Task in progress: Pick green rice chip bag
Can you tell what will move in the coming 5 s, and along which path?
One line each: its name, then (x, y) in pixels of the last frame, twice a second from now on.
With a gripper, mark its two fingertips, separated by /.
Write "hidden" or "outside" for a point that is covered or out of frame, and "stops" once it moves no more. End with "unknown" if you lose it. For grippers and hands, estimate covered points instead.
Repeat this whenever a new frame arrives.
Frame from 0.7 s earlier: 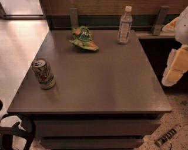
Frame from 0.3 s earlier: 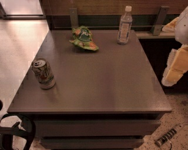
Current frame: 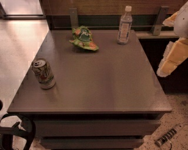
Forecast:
robot gripper with yellow fingers: (160, 74)/(164, 23) (144, 53)/(161, 15) (130, 37)/(153, 8) (115, 25)/(142, 4) (108, 22)/(135, 4) (97, 23)/(126, 6) (87, 25)/(117, 9) (79, 29)/(108, 12) (77, 32)/(104, 16) (73, 38)/(99, 22) (70, 41)/(94, 26)

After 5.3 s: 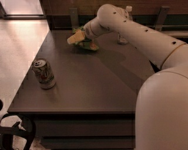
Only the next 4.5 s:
green rice chip bag: (84, 39) (83, 38) (83, 37) (82, 37) (82, 37) (82, 37) (82, 37) (82, 37) (85, 31) (87, 22)
robot gripper with yellow fingers: (69, 42)/(93, 27) (68, 44)/(90, 29) (67, 45)/(88, 31) (73, 44)/(81, 36) (74, 43)/(81, 36) (74, 43)/(81, 36) (74, 43)/(81, 36) (74, 43)/(81, 36) (76, 38)/(84, 30) (78, 29)/(86, 22)

